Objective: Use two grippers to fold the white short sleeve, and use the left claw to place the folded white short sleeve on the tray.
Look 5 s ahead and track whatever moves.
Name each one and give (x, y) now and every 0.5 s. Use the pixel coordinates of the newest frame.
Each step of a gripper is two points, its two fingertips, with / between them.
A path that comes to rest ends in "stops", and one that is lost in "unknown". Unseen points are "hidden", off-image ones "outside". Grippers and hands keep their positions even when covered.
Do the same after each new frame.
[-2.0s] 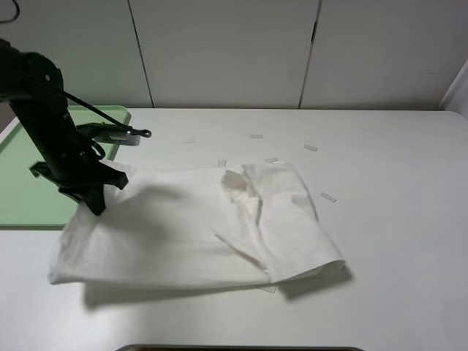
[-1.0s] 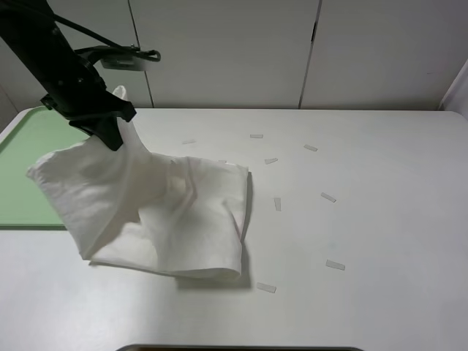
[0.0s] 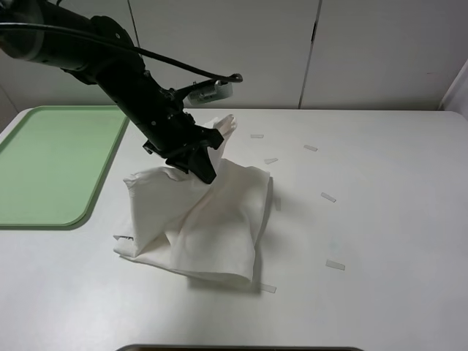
white short-sleeve shirt: (197, 218) (200, 214) (206, 218) (209, 223) (212, 225) (216, 224) (219, 223) (219, 223) (221, 226) (225, 232) (226, 232)
left gripper: (211, 183)/(207, 181) (206, 157)/(202, 155) (229, 166)/(224, 164) (251, 187)/(246, 186) (259, 184)/(253, 183) (255, 161)/(250, 161) (241, 137)/(237, 139) (200, 166)/(196, 167) (207, 221)/(202, 222) (231, 259)/(226, 261) (215, 238)/(199, 242)

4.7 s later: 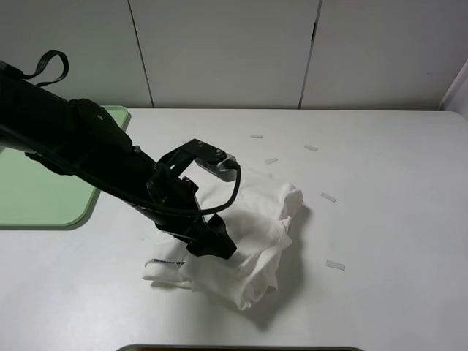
white short-sleeve shirt: (226, 232) (226, 232) (226, 232) (225, 232) (215, 224) (132, 179) (67, 161) (50, 162) (50, 168) stops
left gripper: (232, 255)/(227, 257) (201, 225)/(177, 230) (191, 212)/(156, 220) (196, 219)/(176, 224) (184, 207)/(179, 209) (111, 157)/(106, 159) (56, 142)/(51, 145) (32, 146)/(25, 150) (33, 130)/(13, 134) (20, 105)/(2, 109) outside

